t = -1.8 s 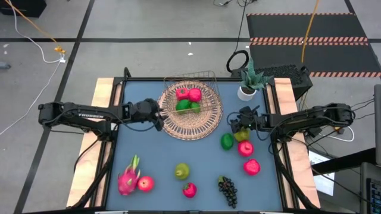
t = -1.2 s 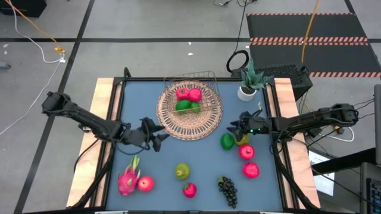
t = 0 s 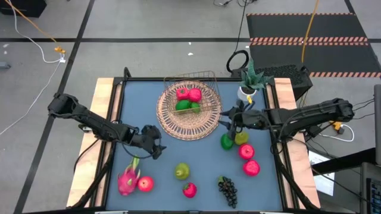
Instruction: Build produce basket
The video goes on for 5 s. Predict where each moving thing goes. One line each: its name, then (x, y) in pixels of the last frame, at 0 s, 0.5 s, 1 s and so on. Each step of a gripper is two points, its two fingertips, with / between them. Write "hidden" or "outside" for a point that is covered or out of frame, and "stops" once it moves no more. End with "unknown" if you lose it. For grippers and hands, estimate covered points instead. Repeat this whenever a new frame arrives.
robot's left gripper: (162, 138)/(166, 148) (145, 139)/(152, 146) (176, 134)/(177, 145) (185, 134)/(184, 145) (194, 136)/(193, 147) (212, 139)/(210, 153) (215, 143)/(214, 159) (226, 139)/(230, 154) (229, 132)/(232, 146) (228, 137)/(230, 151) (226, 145)/(229, 156)
robot's right gripper: (217, 121)/(219, 114) (215, 117)/(217, 111) (224, 113)/(227, 108) (223, 133)/(225, 127) (224, 135)/(225, 129) (231, 114)/(234, 108) (234, 101)/(240, 97) (230, 106)/(234, 102) (229, 106)/(233, 101) stops

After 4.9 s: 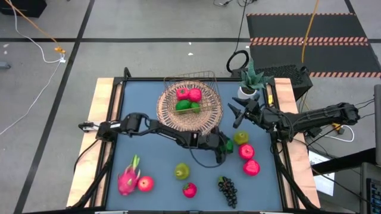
dark green lime: (227, 144) (223, 138) (218, 117) (209, 94) (206, 97) (206, 101) stops
robot's left gripper: (227, 144)/(229, 155) (226, 141)/(227, 154) (221, 108)/(224, 121) (207, 81)/(214, 91) (207, 82)/(213, 94) (204, 94)/(210, 105) (177, 108)/(182, 116) (159, 126)/(163, 131) (163, 144)/(164, 145) (164, 148)/(165, 151) (140, 162)/(143, 167)
robot's right gripper: (228, 103)/(232, 98) (228, 103)/(232, 98) (228, 103)/(232, 98) (225, 102)/(229, 97) (225, 102)/(230, 97) (225, 104)/(229, 99) (223, 105)/(226, 100) (221, 117)/(222, 110) (231, 131)/(227, 123) (231, 141)/(227, 133) (218, 127)/(218, 117)

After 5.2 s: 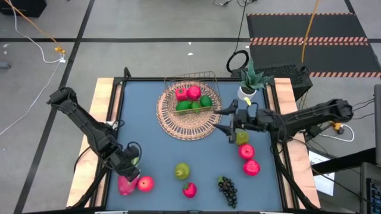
pink dragon fruit: (128, 178) (128, 178) (130, 183) (131, 179) (134, 163) (153, 138) (175, 88) (199, 76) (207, 83) (203, 86) (203, 86)
robot's left gripper: (130, 172)/(133, 176) (116, 174)/(126, 180) (123, 176)/(135, 183) (125, 177)/(136, 182) (133, 162)/(139, 166) (152, 137)/(157, 143) (176, 79)/(181, 88) (197, 74)/(202, 82) (202, 74)/(209, 85) (191, 104)/(194, 112) (168, 133)/(171, 140)
robot's right gripper: (213, 123)/(214, 112) (206, 121)/(206, 111) (206, 122)/(206, 112) (206, 120)/(206, 110) (206, 120)/(206, 111) (206, 117)/(207, 107) (209, 105)/(213, 97) (213, 105)/(217, 97) (217, 108)/(221, 99) (219, 102)/(224, 94) (217, 98)/(223, 89)

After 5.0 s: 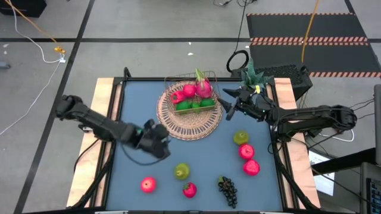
red apple: (148, 185) (148, 185) (148, 185) (148, 185) (149, 185) (150, 183) (154, 173) (162, 135) (170, 97) (172, 82) (171, 82)
robot's left gripper: (168, 133)/(171, 140) (153, 148)/(158, 156) (140, 149)/(148, 161) (145, 167)/(149, 181) (147, 175)/(147, 191) (151, 176)/(149, 191) (159, 165)/(159, 179) (175, 107)/(181, 119) (168, 80)/(178, 88) (165, 77)/(174, 85) (172, 79)/(181, 89)
robot's right gripper: (217, 98)/(223, 89) (214, 104)/(217, 97) (207, 120)/(209, 113) (205, 128)/(207, 120) stops

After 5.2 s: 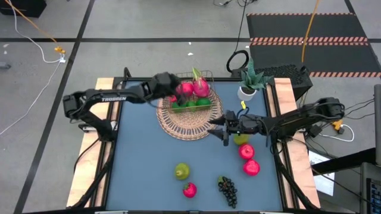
green pear: (182, 171) (182, 171) (182, 171) (182, 171) (183, 171) (183, 170) (183, 171) (180, 174) (186, 180) stops
red tomato: (189, 190) (189, 190) (189, 190) (189, 190) (189, 190) (189, 190) (189, 190) (190, 191) (192, 196) (193, 198) (196, 193)
robot's left gripper: (183, 80)/(191, 92) (183, 115)/(188, 129) (172, 149)/(172, 163) (181, 156)/(179, 171) (189, 171)/(184, 186) (189, 169)/(185, 183) (191, 163)/(188, 178) (185, 170)/(180, 185) (183, 182)/(176, 196) (187, 173)/(182, 188) (189, 164)/(187, 179)
robot's right gripper: (207, 131)/(209, 123) (210, 130)/(212, 121) (210, 132)/(210, 123) (207, 138)/(207, 129) (211, 145)/(209, 135) stops

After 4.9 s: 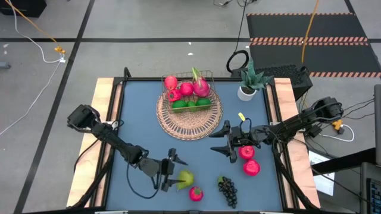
green pear: (185, 179) (186, 180) (185, 174) (186, 152) (182, 95) (183, 91) (187, 97) stops
red tomato: (196, 194) (197, 192) (198, 191) (198, 191) (198, 191) (198, 191) (198, 191) (198, 191) (198, 191) (199, 185) (198, 178)
robot's left gripper: (188, 166)/(185, 182) (196, 173)/(191, 187) (190, 168)/(189, 182) (194, 146)/(192, 158) (185, 88)/(190, 98) (183, 77)/(190, 88) (195, 87)/(198, 102) (203, 159)/(195, 173) (203, 187)/(196, 201) (201, 185)/(196, 195) (197, 148)/(195, 162)
robot's right gripper: (211, 147)/(209, 136) (211, 148)/(209, 137) (211, 149)/(209, 138) (210, 142)/(209, 132) (212, 135)/(213, 126) (212, 135)/(213, 125) (211, 131)/(212, 122) (212, 130)/(213, 120) (215, 144)/(213, 135) (213, 139)/(213, 130) (212, 133)/(213, 124)

